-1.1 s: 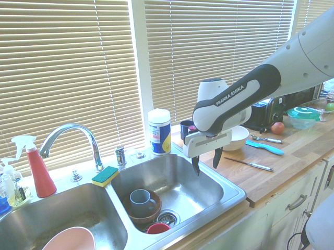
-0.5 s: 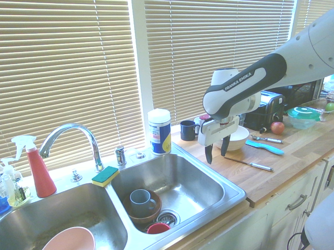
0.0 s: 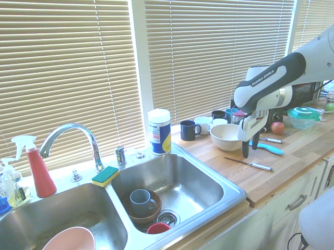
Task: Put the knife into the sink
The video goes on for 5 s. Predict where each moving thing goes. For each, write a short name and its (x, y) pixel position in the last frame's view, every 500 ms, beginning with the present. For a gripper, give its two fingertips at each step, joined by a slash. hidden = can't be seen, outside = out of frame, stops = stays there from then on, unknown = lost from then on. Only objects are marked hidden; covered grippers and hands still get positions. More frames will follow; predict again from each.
knife with silver handle: (249, 164) (249, 164) (249, 164) (249, 164) (249, 164) (248, 162) (237, 159) (208, 166) (177, 188) (170, 204) (170, 209)
robot gripper with black fingers: (246, 158)/(254, 150) (252, 165)/(261, 156) (255, 167)/(263, 159) (256, 168)/(262, 161) (256, 168)/(260, 165) (255, 167)/(258, 164) (243, 165)/(246, 162) (212, 172)/(215, 170) (178, 195)/(182, 193) (172, 210)/(176, 209) (172, 216)/(176, 214)

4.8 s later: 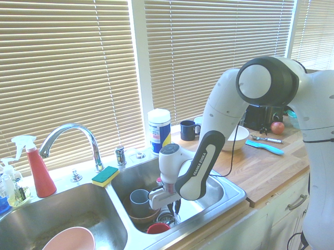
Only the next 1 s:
robot gripper with black fingers: (173, 215)/(176, 214) (170, 217)/(175, 215) (167, 211)/(176, 207)

